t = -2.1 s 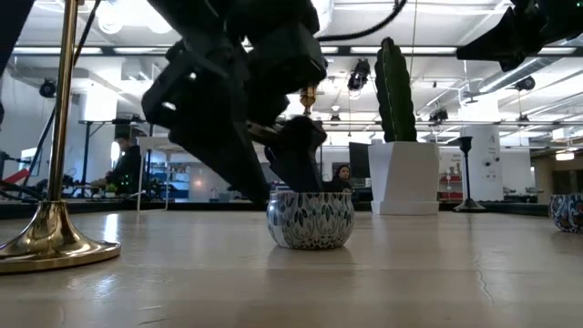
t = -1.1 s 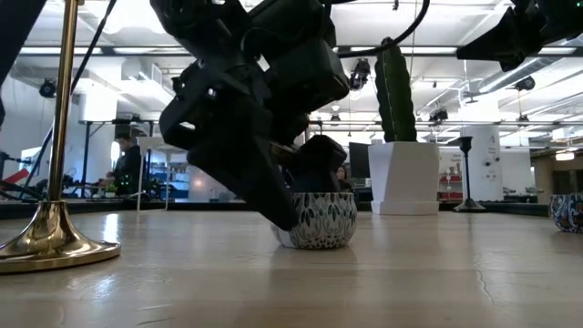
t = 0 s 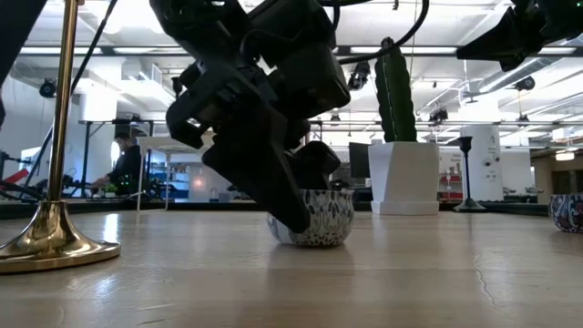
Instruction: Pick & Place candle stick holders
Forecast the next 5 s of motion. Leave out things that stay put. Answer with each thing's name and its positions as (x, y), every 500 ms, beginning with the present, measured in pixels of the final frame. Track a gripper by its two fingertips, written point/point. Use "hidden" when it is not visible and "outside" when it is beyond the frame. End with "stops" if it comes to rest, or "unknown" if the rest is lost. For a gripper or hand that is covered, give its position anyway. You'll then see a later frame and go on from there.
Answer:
white speckled glass candle holder: (311, 218) (289, 111) (259, 40) (257, 74) (256, 96) (246, 111) (242, 122) (239, 132) (234, 138) stops
robot's left gripper: (331, 230)/(297, 221) (307, 120)/(283, 86) (267, 55)/(265, 34) (262, 86)/(276, 75) (254, 112)/(261, 108) (249, 115)/(250, 111) (245, 126)/(247, 120) (241, 142)/(242, 137) (239, 145)/(240, 140) stops

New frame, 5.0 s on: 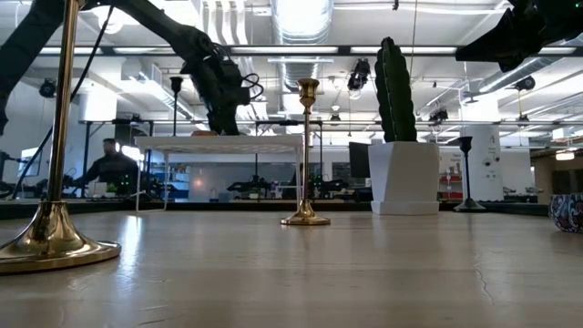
robot's left gripper: (236, 148)/(237, 142) (234, 150)/(237, 142) (240, 140)/(245, 133) (256, 100)/(260, 92) outside outside outside (233, 19)/outside (233, 28)/(216, 3) stops
robot's right gripper: (456, 58)/(456, 58) (456, 58)/(456, 58) (456, 58)/(456, 58) (456, 58)/(456, 58) (456, 58)/(456, 58) (449, 42)/(449, 42) (472, 55)/(472, 55) (569, 93)/(570, 94) outside outside outside

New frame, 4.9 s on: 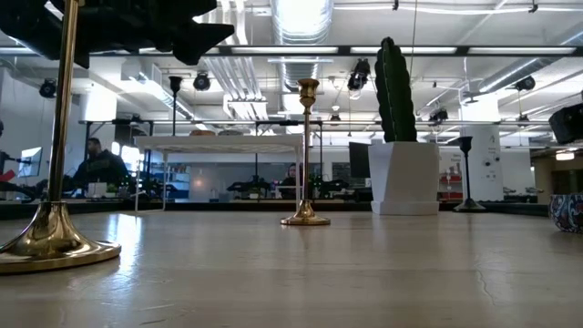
dark red speckled glass candle holder: (579, 213) (579, 213) (575, 213) (569, 213) (538, 194) (480, 161) (415, 161) (341, 206) (269, 214) (238, 212) (214, 210)
robot's left gripper: (233, 28)/(216, 3) (233, 29)/(216, 3) (233, 29)/(216, 3) (233, 29)/(216, 2) (233, 29)/(216, 2) (233, 31)/(217, 2) (234, 32)/(218, 3) (233, 31)/(218, 1) (234, 17)/outside (234, 23)/outside (234, 23)/outside
robot's right gripper: outside outside outside (575, 226)/(560, 224) (547, 211)/(538, 218) (465, 155)/(460, 169) (419, 175)/(409, 181) (325, 211)/(324, 210) (249, 221)/(262, 221) (222, 209)/(239, 216) (201, 195)/(223, 205)

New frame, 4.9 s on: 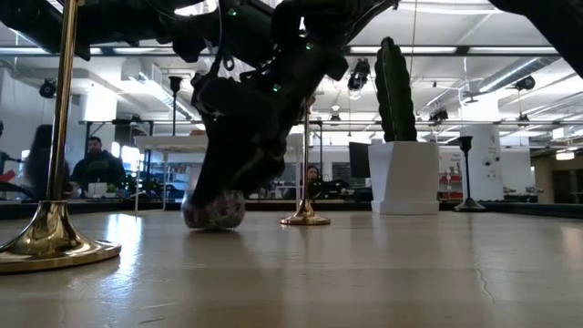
robot's left gripper: (234, 23)/outside (233, 21)/outside (225, 5)/outside (224, 1)/outside (224, 7)/outside (226, 34)/(211, 7) (214, 77)/(199, 50) (203, 77)/(190, 43) (197, 121)/(180, 99) (203, 151)/(180, 137) (213, 168)/(178, 165)
robot's right gripper: (200, 195)/(221, 205) (237, 137)/(254, 158) outside/(338, 31) (458, 20)/(450, 48) (489, 76)/(486, 82) (490, 67)/(490, 67) (470, 85)/(470, 85) (473, 106)/(473, 106) (474, 113)/(474, 113) stops

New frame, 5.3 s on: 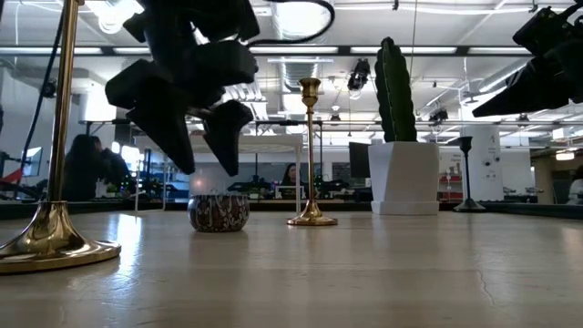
dark red speckled glass candle holder: (219, 213) (219, 213) (218, 213) (216, 213) (204, 197) (215, 155) (245, 102) (256, 99) (261, 108) (261, 127) (258, 136)
robot's left gripper: (231, 173)/(189, 170) (227, 202)/(180, 201) (235, 218)/(189, 220) (234, 224)/(194, 226) (224, 223)/(192, 223) (222, 154)/(197, 140) (253, 107)/(244, 99) (259, 99)/(259, 92) (262, 117)/(263, 112) (262, 137)/(264, 133) (258, 145)/(260, 139)

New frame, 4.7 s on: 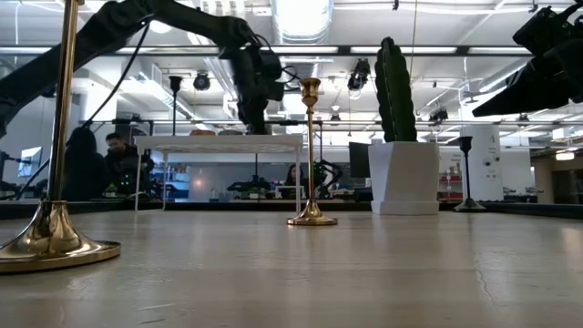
robot's left gripper: (259, 140)/(261, 136) (258, 146)/(260, 141) (254, 148)/(256, 142) (257, 147)/(258, 143) (256, 150)/(257, 146) (257, 148)/(260, 144) (260, 124)/(263, 121) (266, 50)/(270, 42) outside outside outside
robot's right gripper: (474, 113)/(474, 113) (474, 113)/(474, 113) (474, 113)/(474, 113) (474, 113)/(474, 113) (474, 113)/(474, 113) (474, 113)/(474, 113) (474, 113)/(474, 113) (474, 113)/(474, 113) (474, 113)/(474, 113) (473, 111)/(473, 111) (464, 87)/(464, 87)

